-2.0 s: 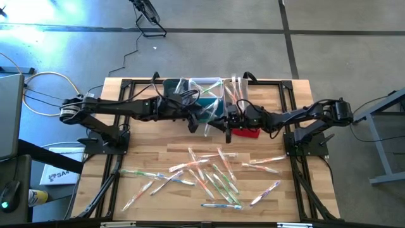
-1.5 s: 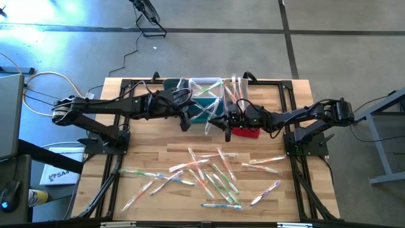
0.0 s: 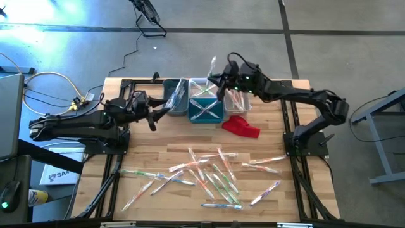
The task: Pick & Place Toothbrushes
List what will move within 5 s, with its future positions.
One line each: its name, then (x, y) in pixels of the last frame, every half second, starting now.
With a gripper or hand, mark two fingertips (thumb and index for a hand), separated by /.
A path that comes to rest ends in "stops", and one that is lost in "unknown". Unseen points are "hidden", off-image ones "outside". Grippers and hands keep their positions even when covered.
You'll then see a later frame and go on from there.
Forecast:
wrapped green toothbrush: (210, 75) (201, 72) (204, 79) (204, 84) (204, 87) (204, 90) stops
human hand: outside (225, 225)/(223, 219) (234, 221)/(230, 213) (235, 220)/(229, 211) (234, 219)/(228, 211) (233, 218)/(228, 211) (229, 215)/(232, 209) (229, 224)/(233, 218) outside outside outside
robot's right gripper: (208, 78)/(209, 77) (199, 75)/(199, 74) (205, 81)/(205, 81) (206, 87)/(207, 87) (209, 90)/(209, 89) (207, 93)/(208, 92) (209, 89)/(211, 83) (207, 78)/(210, 74) (203, 79)/(204, 77) (198, 94)/(199, 91) (214, 97)/(214, 97)

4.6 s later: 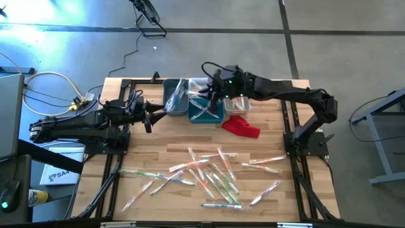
robot's right gripper: (200, 94)/(200, 92) (216, 101)/(216, 101) (218, 119)/(218, 119) (223, 126)/(223, 126) (249, 140)/(249, 140) (252, 149)/(252, 149) (256, 159)/(256, 159) (263, 176)/(263, 176) (259, 192)/(265, 192) (253, 199)/(261, 199) (251, 203)/(258, 203)

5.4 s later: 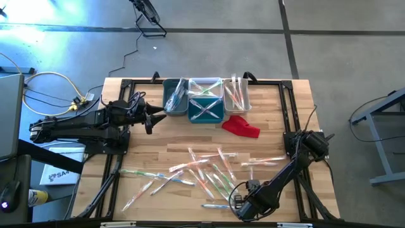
wrapped purple toothbrush: (252, 184) (252, 184) (248, 171) (243, 157) (238, 144) (234, 147) (231, 149) (230, 147) (227, 142) (219, 129) (211, 118)
wrapped blue toothbrush: (221, 206) (223, 206) (221, 201) (219, 195) (218, 189) (217, 190) stops
robot's right gripper: (253, 202)/(255, 202) (255, 204)/(255, 204) (257, 194)/(257, 194) (252, 178)/(252, 178) (237, 156)/(238, 156) (235, 158)/(235, 158) (235, 163)/(235, 163) (234, 161)/(234, 161) (231, 156)/(232, 156) (228, 144)/(228, 143) (221, 126)/(222, 125)

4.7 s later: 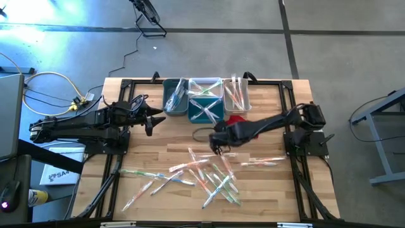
wrapped purple toothbrush: (215, 124) (208, 114) (203, 108) (202, 108) (202, 109) stops
robot's right gripper: (224, 137)/(224, 136) (220, 119)/(220, 119) (215, 113)/(215, 113) (214, 112)/(214, 112) (215, 113)/(215, 109) (214, 111)/(215, 107) (200, 106)/(201, 104) (193, 106)/(194, 105) (192, 122)/(192, 122) (202, 131)/(202, 131) (214, 127)/(214, 127)

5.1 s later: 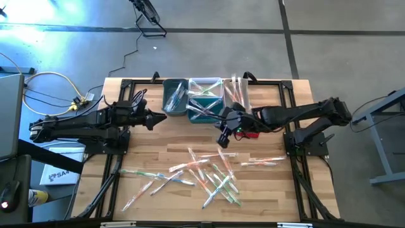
robot's left gripper: (166, 115)/(167, 117) (168, 121)/(168, 124) (171, 134)/(172, 136) (180, 141)/(181, 145) (183, 146)/(185, 150) (183, 151)/(184, 156) (179, 159)/(181, 163) (181, 165)/(182, 169) (182, 166)/(183, 171) (182, 168)/(182, 169) (181, 167)/(181, 167)
robot's right gripper: (215, 124)/(215, 124) (221, 113)/(221, 113) (221, 109)/(221, 109) stops

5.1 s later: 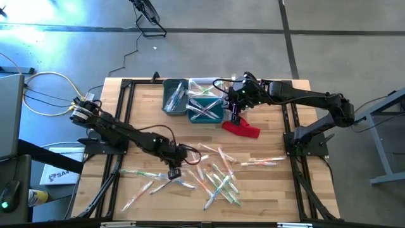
wrapped orange toothbrush: (189, 163) (191, 139) (188, 108) (187, 95) (188, 99) (190, 102) stops
robot's left gripper: (181, 165)/(181, 166) (183, 143)/(183, 144) (183, 113)/(183, 113) (183, 101)/(183, 102) (184, 106)/(184, 106) (184, 109)/(184, 109) (184, 109)/(184, 110) (184, 109)/(184, 110) (184, 108)/(184, 109) (184, 102)/(185, 109) (183, 102)/(185, 109)
robot's right gripper: (223, 107)/(223, 107) (227, 111)/(227, 110) (223, 111)/(223, 111) (206, 91)/(206, 91) (201, 101)/(203, 94) (189, 106)/(191, 96) (189, 103)/(190, 97) (189, 100)/(189, 99) stops

